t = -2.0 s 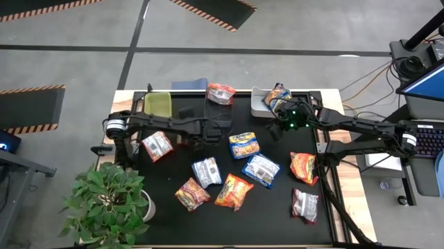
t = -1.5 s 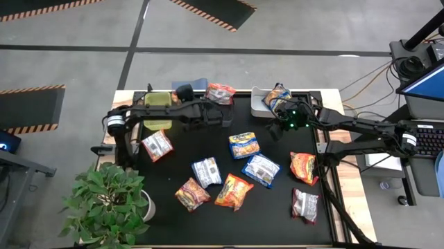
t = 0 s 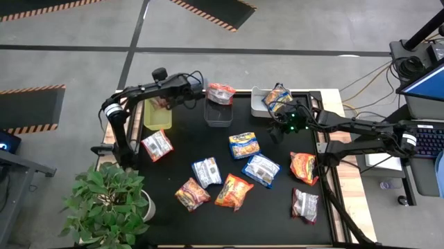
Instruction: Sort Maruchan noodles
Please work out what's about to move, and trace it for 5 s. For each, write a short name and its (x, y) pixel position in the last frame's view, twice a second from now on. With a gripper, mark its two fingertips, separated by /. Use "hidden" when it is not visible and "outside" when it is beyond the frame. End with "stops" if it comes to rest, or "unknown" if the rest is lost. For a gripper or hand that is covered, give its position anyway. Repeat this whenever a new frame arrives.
left gripper: (165, 107)/(162, 102) (163, 108)/(160, 103) (165, 110)/(159, 104) (170, 112)/(160, 105) (177, 118)/(165, 111) (185, 126)/(174, 120) (195, 141)/(187, 135) (210, 159)/(207, 152) (219, 164)/(217, 157) stops
right gripper: (277, 143)/(271, 133) (277, 143)/(271, 133) (277, 143)/(271, 133) (277, 142)/(271, 133) (277, 141)/(270, 132) (276, 140)/(269, 131) (273, 142)/(266, 132) (270, 147)/(261, 135) (265, 150)/(255, 136) (261, 148)/(252, 136) (259, 145)/(249, 136)

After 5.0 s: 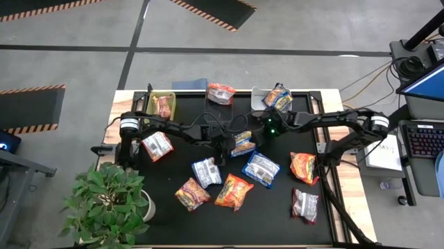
blue and yellow noodle packet: (242, 144) (241, 143) (241, 142) (248, 131) (266, 108) (276, 100) stops
left gripper: (221, 165)/(220, 158) (220, 165)/(219, 158) (218, 164)/(216, 156) (214, 156)/(212, 150) (211, 153)/(208, 147) (210, 153)/(207, 147) (210, 153)/(207, 147) (210, 153)/(207, 147) (209, 154)/(206, 148) (208, 158)/(206, 153) (207, 167)/(206, 160)
right gripper: (259, 145)/(249, 136) (252, 146)/(246, 140) (250, 144)/(246, 138) (253, 133)/(249, 128) (265, 111)/(261, 107) (272, 100)/(268, 97) (272, 103)/(266, 101) (276, 102)/(266, 103) (277, 119)/(267, 116) (276, 148)/(269, 139) (284, 158)/(277, 149)

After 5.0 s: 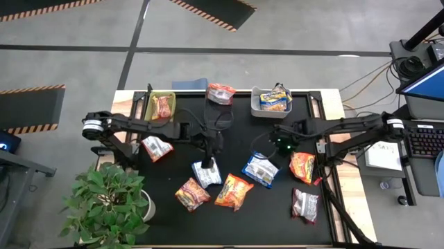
orange noodle packet: (302, 167) (302, 167) (301, 167) (296, 166) (282, 164) (278, 162) (277, 161) (276, 158) (272, 151) (269, 144) (267, 141)
blue and white noodle packet: (262, 169) (261, 169) (261, 169) (259, 170) (255, 170) (252, 170) stops
left gripper: (207, 167)/(206, 160) (207, 168)/(207, 161) (207, 170)/(207, 162) (208, 170)/(208, 163) (209, 171)/(209, 163) (212, 171)/(212, 164) (214, 172)/(214, 164) (217, 172)/(217, 164) (223, 171)/(223, 163) (229, 169)/(229, 162) (237, 166)/(237, 158)
right gripper: (284, 158)/(277, 149) (277, 169)/(271, 161) (270, 181)/(264, 172) (261, 184)/(256, 175) (248, 176)/(245, 168) (251, 166)/(248, 157) (274, 180)/(269, 171) (286, 186)/(281, 176) (283, 172)/(278, 162) (281, 158)/(276, 148) (285, 145)/(280, 135)

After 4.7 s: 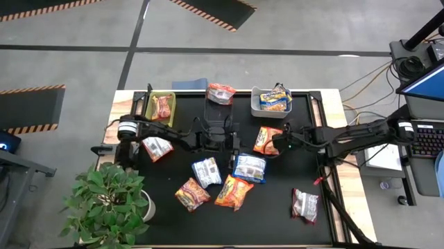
orange noodle packet: (268, 141) (267, 141) (268, 141) (267, 140) (263, 140) (259, 140) (259, 141) (257, 142) (255, 143) stops
left gripper: (231, 169)/(232, 161) (240, 164)/(240, 156) (243, 164)/(243, 156) (242, 164)/(242, 156) (239, 160)/(239, 153) (237, 158)/(236, 151) (236, 163)/(237, 155) (234, 164)/(235, 157) stops
right gripper: (280, 152)/(275, 142) (289, 140)/(283, 131) (283, 138)/(277, 129) (277, 141)/(271, 131) (274, 147)/(268, 137) (273, 150)/(268, 139) (276, 146)/(270, 135) (274, 146)/(268, 135) (272, 147)/(265, 136) (266, 149)/(258, 138) (263, 147)/(256, 138)

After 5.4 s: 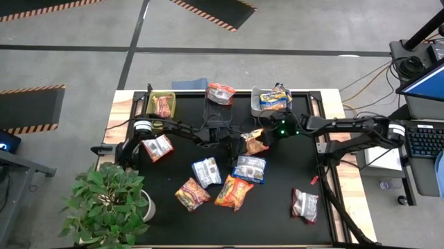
orange noodle packet: (254, 142) (252, 141) (251, 139) (253, 134) (257, 127) (260, 121) (258, 122) (255, 121) (245, 113) (235, 106) (222, 96)
left gripper: (232, 166)/(233, 158) (231, 165)/(232, 157) (230, 163)/(231, 156) (232, 154)/(232, 148) (237, 139)/(234, 136) (241, 128)/(237, 125) (245, 129)/(241, 120) (247, 128)/(242, 114) (238, 120)/(234, 110) (229, 113)/(225, 107) (219, 105)/(216, 100)
right gripper: (265, 145)/(257, 138) (262, 143)/(255, 137) (259, 141)/(253, 137) (259, 137)/(255, 133) (262, 132)/(259, 127) (264, 127)/(263, 123) (263, 128)/(263, 123) (262, 128)/(262, 123) (262, 124)/(264, 117) (262, 120)/(265, 111) (262, 119)/(264, 110)

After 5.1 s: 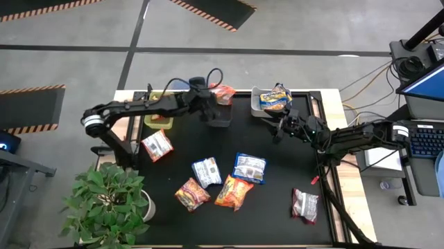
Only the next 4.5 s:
left gripper: (217, 104)/(214, 99) (220, 108)/(217, 103) (219, 109)/(216, 105) (221, 109)/(213, 105) (222, 109)/(211, 106) (225, 116)/(212, 115) (223, 129)/(213, 128) (215, 140)/(209, 139) (212, 144)/(205, 144) (211, 148)/(204, 148)
right gripper: (262, 119)/(264, 110) (259, 121)/(263, 112) (259, 122)/(263, 113) (259, 122)/(263, 113) (259, 122)/(263, 113) (259, 122)/(262, 112) (257, 123)/(259, 115) (255, 124)/(257, 119) (261, 133)/(259, 124) (268, 141)/(262, 130)

